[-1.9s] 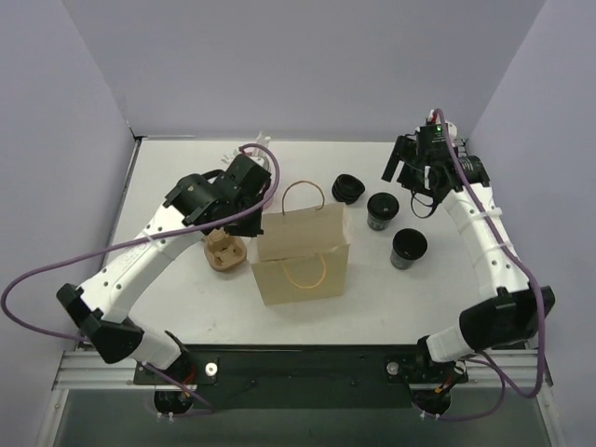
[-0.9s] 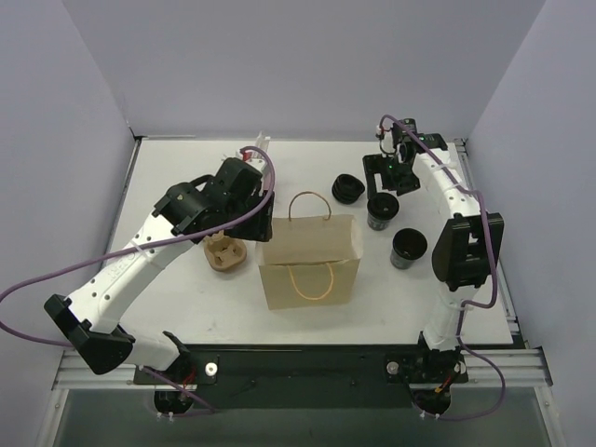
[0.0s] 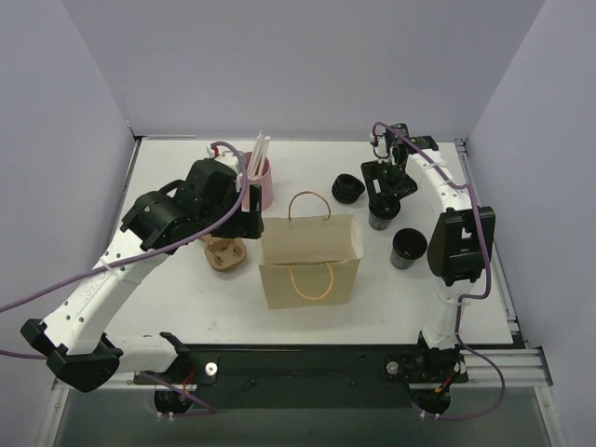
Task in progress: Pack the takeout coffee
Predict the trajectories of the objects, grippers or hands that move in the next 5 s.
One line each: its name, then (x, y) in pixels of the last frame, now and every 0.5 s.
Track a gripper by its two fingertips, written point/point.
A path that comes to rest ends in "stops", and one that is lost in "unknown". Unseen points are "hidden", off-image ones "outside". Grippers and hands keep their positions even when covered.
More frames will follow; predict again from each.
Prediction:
black lidded coffee cup: (382, 211) (383, 211) (384, 211) (384, 211) (384, 211) (390, 205) (387, 184) (372, 180) (318, 224) hidden hidden
brown cardboard cup carrier: hidden hidden hidden hidden hidden hidden (304, 265) (304, 262) (304, 259) (304, 256) (304, 253)
robot's left gripper: (225, 225)/(261, 227) (227, 227)/(261, 230) (227, 228)/(261, 230) (229, 229)/(261, 232) (235, 230)/(263, 232) (245, 229)/(257, 230) (256, 228)/(256, 228) (258, 220)/(258, 220) (260, 218)/(260, 218) (267, 223)/(267, 223) (268, 238)/(268, 238)
robot's right gripper: (372, 203)/(395, 198) (373, 203)/(396, 198) (373, 204)/(398, 199) (374, 204)/(396, 200) (375, 204)/(396, 200) (380, 200)/(402, 198) (381, 181)/(406, 178) (383, 177)/(409, 169) (334, 230)/(349, 212) (302, 271)/(320, 247) (311, 289)/(325, 265)

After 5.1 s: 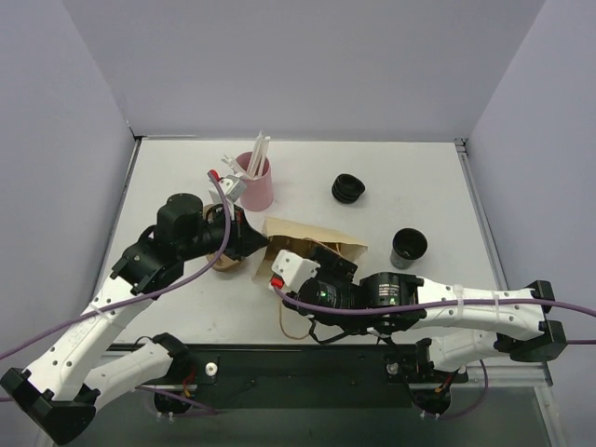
robot's left gripper: (267, 240)/(267, 240) (264, 227)/(269, 229) (237, 242)/(253, 244) (250, 250)/(250, 250) (261, 235)/(261, 235) (264, 244)/(264, 244) (266, 243)/(266, 243) (266, 246)/(266, 246) (266, 249)/(266, 249) stops
robot's right gripper: (311, 288)/(325, 264) (311, 267)/(324, 242) (302, 266)/(314, 242) (301, 267)/(314, 243) (305, 269)/(317, 245) (310, 261)/(321, 237) (314, 265)/(317, 240) (318, 254)/(320, 229) (320, 258)/(320, 234) (319, 252)/(321, 230) (322, 242)/(322, 235)

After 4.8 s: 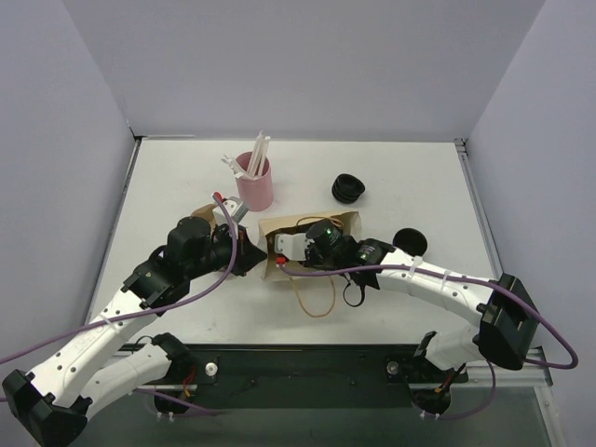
brown paper bag: (310, 246) (308, 244) (307, 242) (303, 238) (301, 235) (299, 233) (297, 232) (301, 233) (305, 236) (309, 236) (322, 242)
black lidded coffee cup: hidden hidden hidden hidden (303, 233) (299, 230) (297, 227) (299, 227) (302, 228) (308, 232) (323, 243)
brown cardboard cup carrier: hidden hidden hidden (298, 237) (297, 234) (296, 233) (295, 231) (297, 231) (299, 233) (304, 237) (318, 249)
robot's left gripper: (266, 254)/(266, 254) (266, 254)/(266, 254) (266, 254)/(266, 254) (266, 254)/(266, 254) (267, 254)/(267, 254) (268, 254)/(268, 254) (268, 255)/(268, 255) (261, 239)/(273, 243) (256, 225)/(276, 234) (281, 219)/(284, 221) (291, 225)/(291, 225)
robot's right gripper: (322, 241)/(322, 234) (317, 238)/(317, 237) (315, 236)/(315, 236) (310, 234)/(311, 231) (307, 234)/(316, 224) (303, 233)/(316, 221) (310, 220)/(310, 220) (317, 224)/(317, 224) (315, 230)/(315, 230) (313, 230)/(313, 230) (311, 236)/(324, 226)

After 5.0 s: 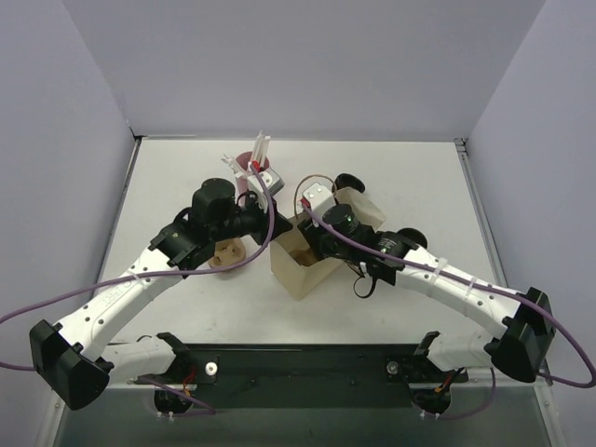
brown paper bag: (322, 242) (323, 244) (324, 245) (326, 245) (332, 246) (328, 240) (317, 232) (312, 231) (311, 230) (309, 230) (306, 228)
black lidded coffee cup: (323, 243) (326, 249) (327, 251) (329, 252) (328, 251) (320, 239) (311, 227) (307, 226) stops
brown cardboard cup carrier: (318, 249) (318, 250) (319, 252) (320, 252) (322, 251) (317, 240) (310, 229) hidden hidden hidden hidden
robot's left gripper: (291, 225)/(291, 225) (286, 216)/(293, 223) (239, 230)/(261, 229) (270, 264)/(290, 257) (286, 262)/(294, 260) (280, 230)/(280, 230) (281, 246)/(281, 246) (280, 247)/(280, 247) stops
robot's right gripper: (311, 236)/(324, 226) (325, 244)/(338, 233) (315, 251)/(328, 242) (312, 252)/(326, 244) (316, 253)/(330, 245) (322, 245)/(342, 234) (312, 240)/(330, 232) (314, 236)/(327, 230) (316, 238)/(325, 227) (310, 236)/(320, 224) (305, 230)/(314, 221)

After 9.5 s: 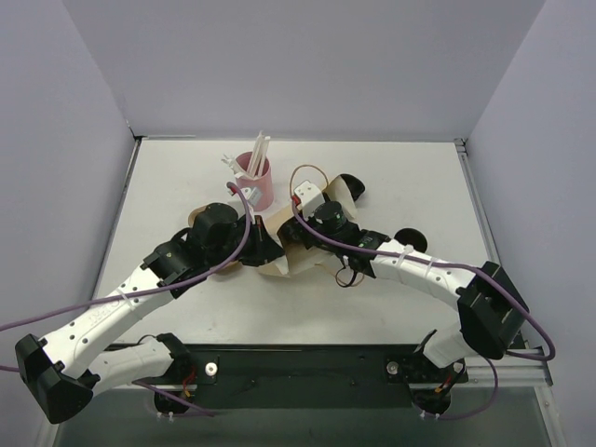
brown paper bag: (306, 228) (304, 227) (301, 226) (301, 226) (304, 228) (301, 230) (301, 227) (297, 236) (291, 242) (282, 237) (273, 226)
black lidded coffee cup: (297, 229) (296, 228) (295, 228) (296, 228) (304, 230) (319, 223) (337, 200) (348, 191) hidden hidden (371, 240)
brown cardboard cup carrier: hidden hidden hidden hidden (298, 230) (295, 231) (287, 231) (284, 241) (283, 250) (280, 249) hidden
robot's left gripper: (283, 251)/(283, 251) (283, 251)/(283, 251) (283, 252)/(283, 252) (282, 251)/(282, 251) (278, 245)/(278, 245) (275, 236)/(275, 236) (267, 229)/(267, 229) (256, 247)/(256, 247) (243, 257)/(246, 257) (229, 240)/(241, 240) (190, 230)/(207, 228)
robot's right gripper: (300, 228)/(314, 216) (300, 227)/(315, 214) (300, 223)/(306, 218) (300, 222)/(305, 217) (310, 226)/(315, 221) (327, 220)/(332, 215) (349, 204)/(355, 199) (375, 177)/(382, 172) (371, 201)/(377, 197) (371, 217)/(377, 214) (370, 233)/(376, 230)

